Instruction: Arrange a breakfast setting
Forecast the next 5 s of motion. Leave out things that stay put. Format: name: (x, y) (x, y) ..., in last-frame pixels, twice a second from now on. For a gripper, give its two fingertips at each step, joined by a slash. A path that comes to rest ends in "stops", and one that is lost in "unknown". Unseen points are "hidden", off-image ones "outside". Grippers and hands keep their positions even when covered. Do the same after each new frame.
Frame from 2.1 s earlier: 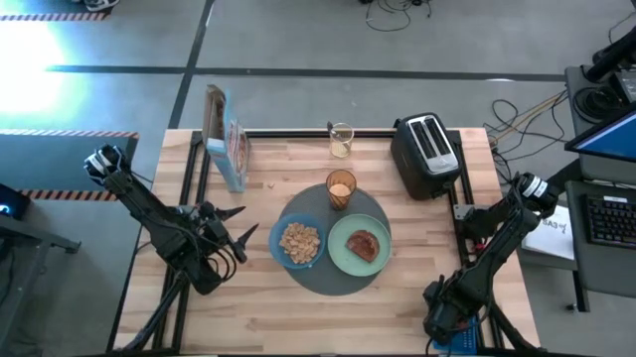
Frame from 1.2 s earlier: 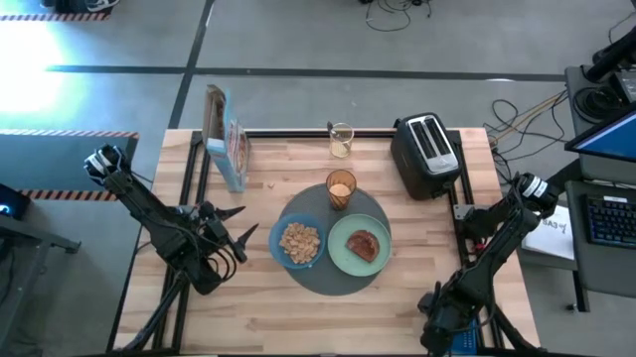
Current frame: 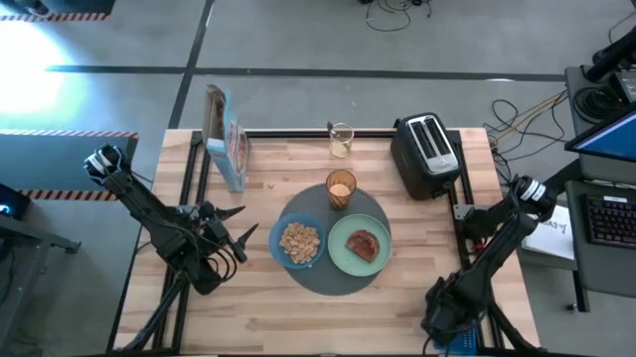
blue plastic basket: (454, 326) (452, 323) (447, 318) (440, 312) (436, 309) stops
robot's left gripper: (246, 207)/(258, 223) (246, 207)/(258, 223) (246, 206)/(258, 222) (246, 206)/(258, 222) (247, 207)/(258, 222) (247, 207)/(259, 223) (247, 207)/(259, 223) (248, 208)/(259, 224) (247, 208)/(259, 224) (241, 201)/(252, 217) (237, 198)/(248, 213)
robot's right gripper: (456, 336)/(472, 321) (450, 333)/(461, 314) (447, 336)/(456, 316) (439, 325)/(446, 314) (442, 318)/(443, 317) (445, 319)/(448, 315) (430, 323)/(431, 321) (429, 305)/(433, 298) (429, 305)/(443, 298) stops

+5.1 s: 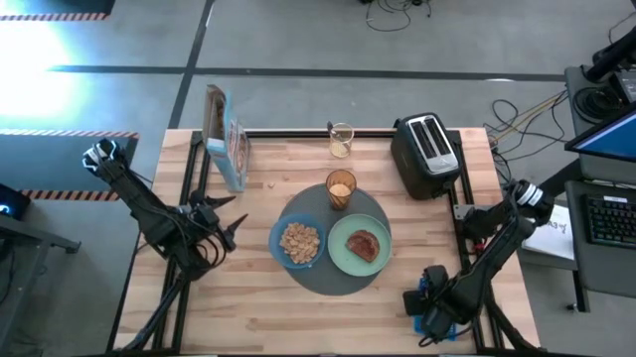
red apple: hidden hidden hidden hidden hidden (376, 240) (345, 228) (341, 242) (338, 253) stops
robot's right gripper: (424, 303)/(441, 301) (425, 297)/(442, 295) (428, 295)/(441, 294) (431, 297)/(441, 295) (420, 284)/(430, 281) (378, 237)/(388, 233) (342, 238)/(350, 232) (341, 257)/(348, 251) (339, 257)/(350, 247) (334, 245)/(344, 233) (324, 212)/(331, 197)

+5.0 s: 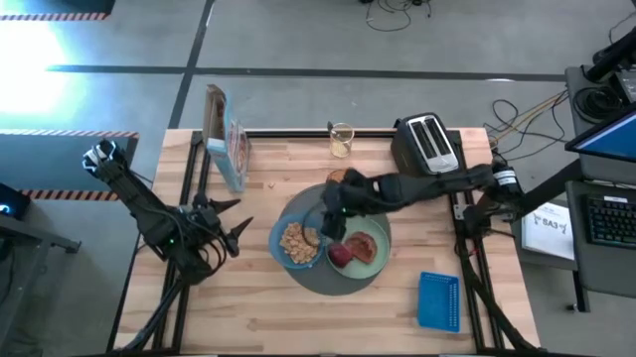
spoon with purple handle: (337, 137) hidden hidden (337, 137) (337, 137) (337, 137) (337, 137) (336, 137) hidden hidden (310, 142)
robot's left gripper: (241, 200)/(252, 216) (247, 205)/(259, 222) (243, 198)/(257, 214) (234, 178)/(250, 192) (229, 174)/(244, 188) (228, 173)/(243, 187) (228, 174)/(244, 188) (229, 175)/(244, 189) (230, 176)/(245, 190) (237, 184)/(251, 199) (252, 199)/(265, 214)
robot's right gripper: (324, 212)/(331, 197) (335, 156)/(339, 140) (335, 124)/(342, 110) (323, 120)/(335, 115) (325, 123)/(338, 120) (325, 131)/(336, 128) (334, 125)/(337, 123) (335, 125)/(335, 125) (334, 121)/(334, 121) (326, 118)/(326, 118) (313, 133)/(313, 133)

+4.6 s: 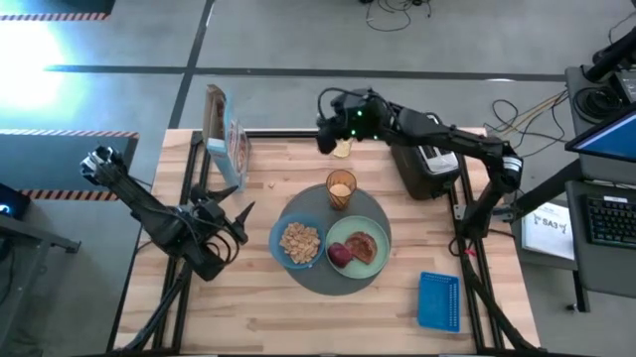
spoon with purple handle: hidden (310, 142) (309, 145) (307, 151) (309, 155) (306, 159) (302, 164) (302, 165) (298, 168) (280, 181) (261, 194)
robot's left gripper: (239, 186)/(253, 200) (253, 199)/(266, 214) (264, 205)/(275, 222) (287, 184)/(298, 200) (298, 163)/(309, 179) (297, 158)/(309, 172) (301, 161)/(308, 169) (305, 165)/(307, 167) (304, 166)/(305, 168) (302, 170)/(303, 172) (272, 191)/(274, 192)
robot's right gripper: (321, 123)/(321, 123) (312, 134)/(312, 134) (311, 138)/(311, 138) (309, 146)/(309, 146) (310, 150)/(310, 150) (306, 156)/(306, 156) (304, 158)/(304, 158) (304, 159)/(304, 159) (308, 157)/(309, 157) (333, 157)/(338, 148) (348, 157)/(353, 149)

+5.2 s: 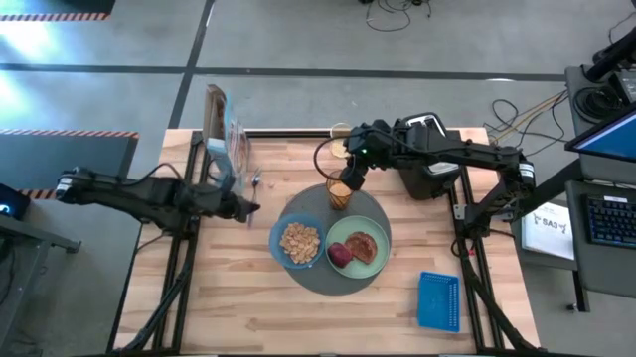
spoon with purple handle: (253, 199) (254, 218) (254, 237) (262, 240) (265, 244) stops
robot's left gripper: (259, 204)/(260, 204) (251, 229)/(253, 229) (251, 240)/(254, 241) (261, 246)/(263, 246) (263, 247)/(266, 247) (260, 251)/(267, 252) (264, 243)/(270, 245) (263, 218)/(265, 224) (263, 235)/(264, 244) (268, 238)/(269, 246) (269, 239)/(270, 247)
robot's right gripper: (348, 158)/(353, 151) (357, 163)/(361, 156) (370, 160)/(374, 152) (384, 151)/(389, 143) (387, 156)/(391, 147) (387, 157)/(391, 149) (395, 157)/(399, 148) (404, 167)/(409, 160) (386, 188)/(389, 182) (382, 199)/(384, 193) (385, 205)/(387, 199)

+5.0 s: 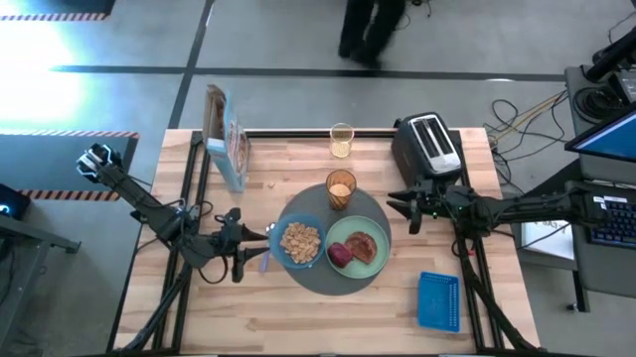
robot's left gripper: (269, 239)/(270, 247) (269, 239)/(270, 247) (270, 242)/(270, 251) (256, 241)/(255, 249) (246, 223)/(246, 231) (239, 186)/(243, 192) (232, 171)/(238, 176) stops

